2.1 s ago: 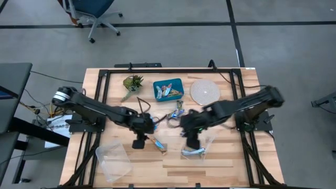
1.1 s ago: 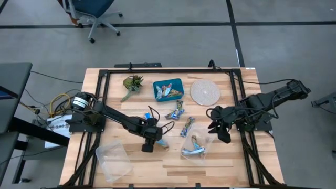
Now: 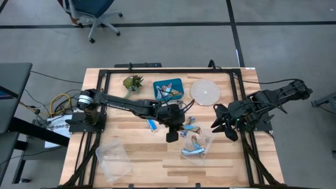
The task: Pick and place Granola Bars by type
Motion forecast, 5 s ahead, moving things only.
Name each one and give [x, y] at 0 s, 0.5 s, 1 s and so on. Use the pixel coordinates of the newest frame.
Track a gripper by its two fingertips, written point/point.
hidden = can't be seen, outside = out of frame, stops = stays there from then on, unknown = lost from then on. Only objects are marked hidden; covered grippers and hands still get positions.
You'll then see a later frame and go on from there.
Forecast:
light blue and gold granola bar: [190, 128] [193, 137] [192, 141] [192, 143] stops
light blue and gold granola bar: [151, 123] [151, 123] [151, 123] [151, 123] [151, 123] [151, 123] [152, 123] [153, 123] [160, 123] [178, 124] [194, 133]
robot's left gripper: [183, 128]/[183, 130] [189, 134]/[189, 136] [190, 132]/[189, 139] [172, 119]/[173, 123] [145, 121]/[152, 122] [143, 120]/[150, 120] [146, 124]/[152, 123] [151, 124]/[152, 124] [162, 118]/[162, 118] [178, 128]/[178, 128] [193, 135]/[193, 135]
robot's right gripper: [213, 132]/[212, 128] [213, 131]/[212, 127] [212, 130]/[211, 126] [212, 129]/[211, 125] [209, 126]/[209, 122] [206, 124]/[205, 120] [205, 124]/[205, 120] [205, 124]/[204, 120] [205, 125]/[205, 121] [204, 125]/[204, 121] [205, 117]/[205, 113]

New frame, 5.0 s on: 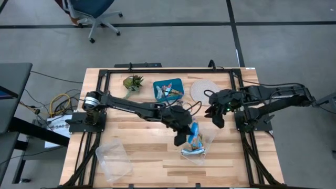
light blue and gold granola bar: [194, 133] [197, 137] [199, 140] stops
dark blue granola bar: [178, 110] [178, 110] [178, 110] [178, 110] [178, 110] hidden [178, 110] [178, 110] [175, 110] [171, 111] [165, 96]
robot's left gripper: [193, 135]/[193, 135] [193, 135]/[193, 138] [189, 124]/[189, 130] [173, 107]/[174, 113] [157, 105]/[159, 109] [147, 102]/[149, 106] [142, 105]/[144, 109] [140, 109]/[141, 114] [140, 109]/[141, 114] [140, 107]/[141, 112] [146, 94]/[148, 97]
robot's right gripper: [205, 117]/[205, 113] [206, 115]/[206, 111] [203, 116]/[204, 112] [190, 116]/[189, 113] [179, 112]/[179, 106] [173, 109]/[178, 103] [173, 107]/[179, 104] [175, 109]/[182, 107] [175, 111]/[180, 110] [169, 111]/[170, 111] [163, 98]/[164, 98]

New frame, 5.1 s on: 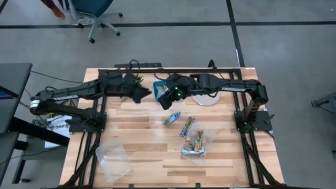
dark blue granola bar: [164, 93] [160, 90] [158, 88] [158, 88] [146, 113] hidden hidden [118, 154] [115, 158] stops
robot's left gripper: [149, 90]/[151, 92] [157, 84]/[159, 85] [157, 83]/[159, 84] [158, 83]/[158, 84] [151, 104]/[152, 105] [130, 135]/[130, 136] [117, 144]/[117, 146] [117, 146]/[118, 151] [139, 125]/[141, 130] [161, 117]/[164, 121] [167, 118]/[169, 122]
robot's right gripper: [163, 97]/[164, 96] [161, 93]/[161, 92] [158, 90]/[158, 89] [157, 91]/[159, 89] [170, 113]/[172, 107] [190, 116]/[192, 108] [190, 123]/[189, 114] [191, 124]/[190, 116] [197, 118]/[196, 112] [201, 118]/[201, 112] [200, 118]/[200, 112]

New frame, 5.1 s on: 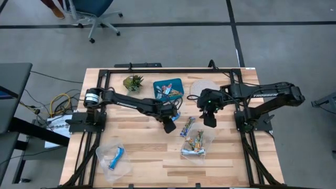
dark blue granola bar: [172, 118] hidden hidden hidden [130, 124] [126, 141] [122, 158] [119, 168] stops
robot's left gripper: [168, 119]/[170, 122] [167, 121]/[169, 125] [166, 121]/[167, 122] [157, 118]/[157, 119] [119, 132]/[120, 133] [106, 157]/[107, 158] [107, 161]/[110, 163] [121, 150]/[124, 153] [148, 123]/[151, 126] [157, 108]/[159, 111] [160, 107]/[161, 110]
robot's right gripper: [200, 118]/[200, 112] [198, 117]/[198, 112] [197, 117]/[197, 112] [194, 118]/[193, 114] [189, 129]/[187, 124] [182, 132]/[179, 127] [183, 130]/[181, 126] [187, 127]/[185, 122] [195, 117]/[195, 113] [192, 116]/[194, 114] [189, 117]/[194, 115]

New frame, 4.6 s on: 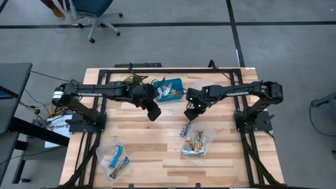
dark blue granola bar: [187, 127] [187, 127] [187, 127] [186, 128] [181, 124] [170, 109] [162, 102] [161, 102] [155, 106] [133, 121] [117, 149]
robot's left gripper: [158, 106]/[160, 109] [159, 107]/[160, 110] [155, 104]/[156, 107] [154, 105]/[155, 108] [154, 105]/[155, 108] [152, 101]/[154, 103] [160, 94]/[162, 96] [162, 91]/[163, 92] [160, 96]/[160, 96] [136, 111]/[136, 111] [118, 136]/[118, 136]
robot's right gripper: [191, 117]/[194, 115] [189, 117]/[195, 116] [189, 120]/[195, 120] [186, 125]/[191, 124] [182, 121]/[183, 121] [171, 110]/[171, 110] [163, 97]/[163, 97] [161, 98]/[161, 98] [161, 100]/[162, 100] [177, 112]/[177, 107] [181, 125]/[179, 120]

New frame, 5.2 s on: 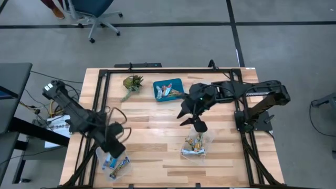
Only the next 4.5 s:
dark blue granola bar: [110, 160] [120, 160] [122, 158] stops
robot's left gripper: [117, 147]/[117, 147] [116, 149]/[118, 150] [127, 145]/[130, 148] [138, 134]/[140, 136] [141, 125]/[144, 127] [143, 124]/[146, 126] [144, 125]/[147, 126] [145, 125]/[148, 126] [146, 125]/[148, 126] [148, 130]/[149, 133]
robot's right gripper: [181, 126]/[178, 119] [184, 124]/[181, 117] [195, 125]/[191, 120] [207, 122]/[206, 117] [214, 118]/[213, 114] [222, 111]/[220, 107] [220, 110]/[218, 106] [217, 111]/[216, 106] [210, 112]/[210, 108] [210, 111]/[210, 107]

